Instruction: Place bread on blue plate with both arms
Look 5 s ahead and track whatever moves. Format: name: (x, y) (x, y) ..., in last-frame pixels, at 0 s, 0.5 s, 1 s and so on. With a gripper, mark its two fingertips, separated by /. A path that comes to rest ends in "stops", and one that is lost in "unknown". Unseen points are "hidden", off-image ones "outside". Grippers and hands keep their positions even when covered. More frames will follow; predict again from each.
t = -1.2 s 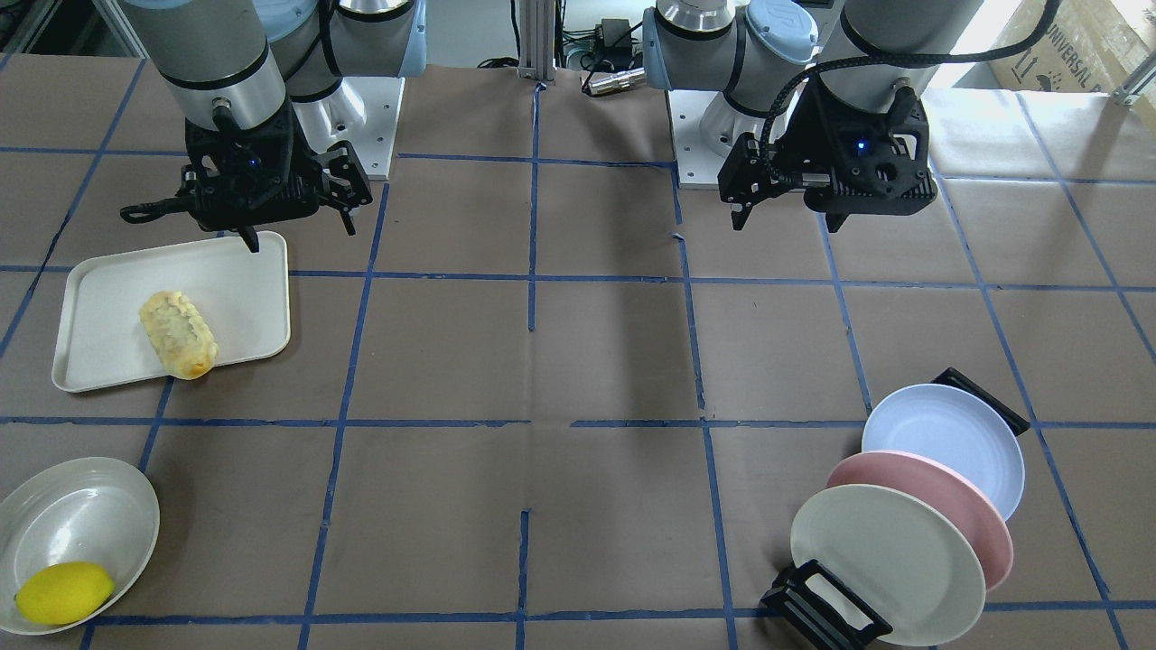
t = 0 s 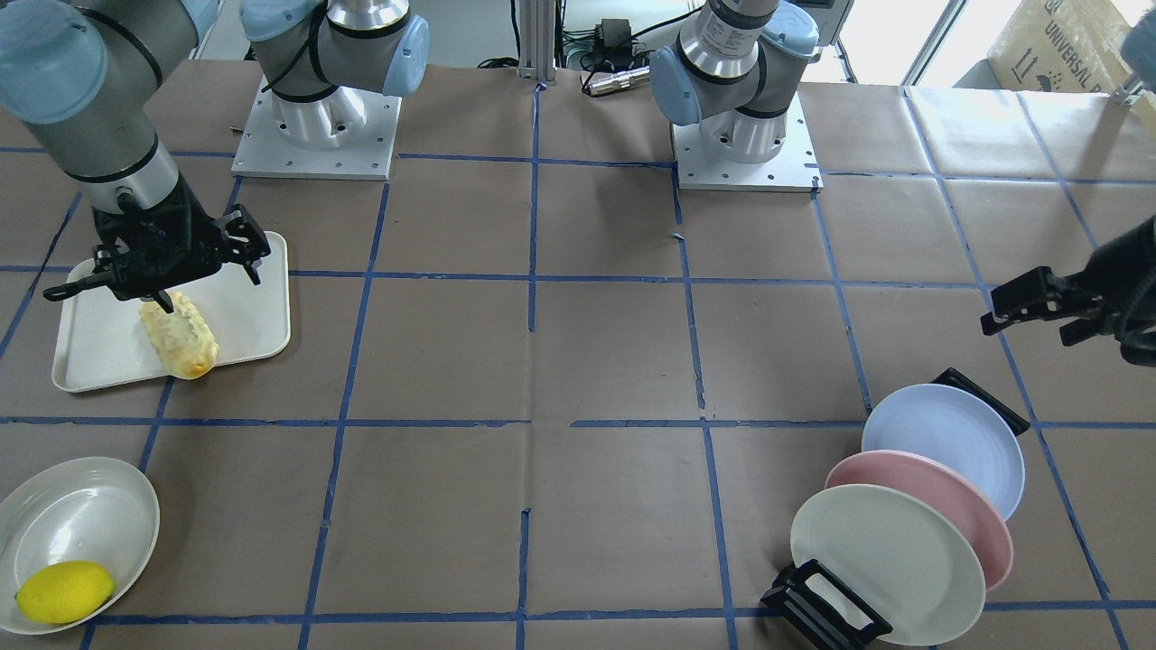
yellow bread roll: (179, 334) (179, 334) (180, 337) (182, 339) (184, 338) (206, 322) (246, 296) (282, 270) (293, 264) (304, 264) (324, 303)
blue plate: (943, 451) (943, 451) (942, 451) (941, 450) (955, 450) (951, 418) (935, 362) (907, 313) (740, 342) (593, 369) (570, 387)
robot's left gripper: (1057, 338)/(984, 329) (1085, 438)/(1028, 427) (1027, 472)/(984, 462) (994, 467)/(978, 463) (1006, 465)/(1000, 464) (1039, 446)/(1034, 444) (1066, 391)/(1060, 389) (976, 313)/(971, 312) (788, 311)/(781, 310) (649, 372)/(642, 371) (600, 410)/(594, 408)
robot's right gripper: (254, 283)/(174, 308) (220, 302)/(149, 329) (207, 319)/(137, 346) (218, 323)/(154, 349) (209, 326)/(173, 340) (193, 313)/(182, 317) (223, 278)/(212, 281) (291, 248)/(280, 250) (306, 237)/(295, 239) (312, 237)/(301, 239) (311, 245)/(300, 247)

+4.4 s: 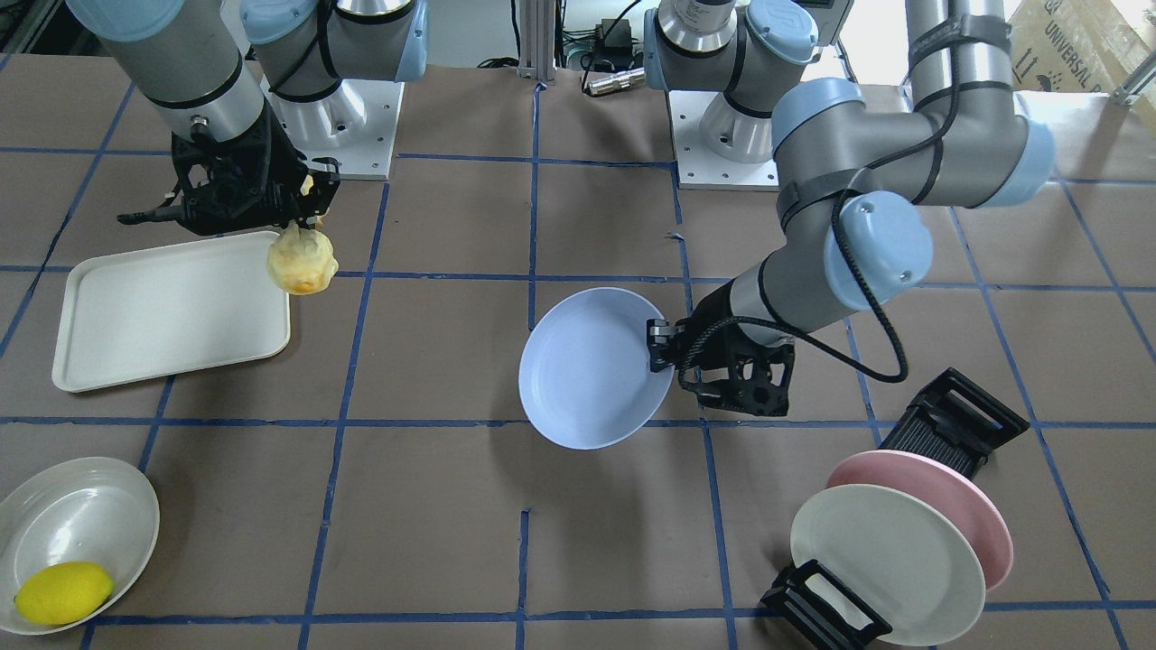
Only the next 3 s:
yellow bread roll: (302, 258) (321, 297) (341, 336) (360, 376) (437, 419) (516, 462) (558, 486)
blue plate: (596, 367) (573, 385) (551, 403) (528, 422) stops
robot's left gripper: (663, 364)/(656, 363) (603, 409)/(597, 407) (612, 420)/(582, 414) (705, 394)/(636, 387) (785, 316)/(704, 314) (817, 282)/(732, 278) (822, 270)/(737, 266)
robot's right gripper: (312, 237)/(301, 239) (310, 245)/(299, 247) (316, 259)/(305, 261) (362, 344)/(352, 346) (508, 452)/(499, 454) (556, 457)/(522, 467) (550, 410)/(482, 425)

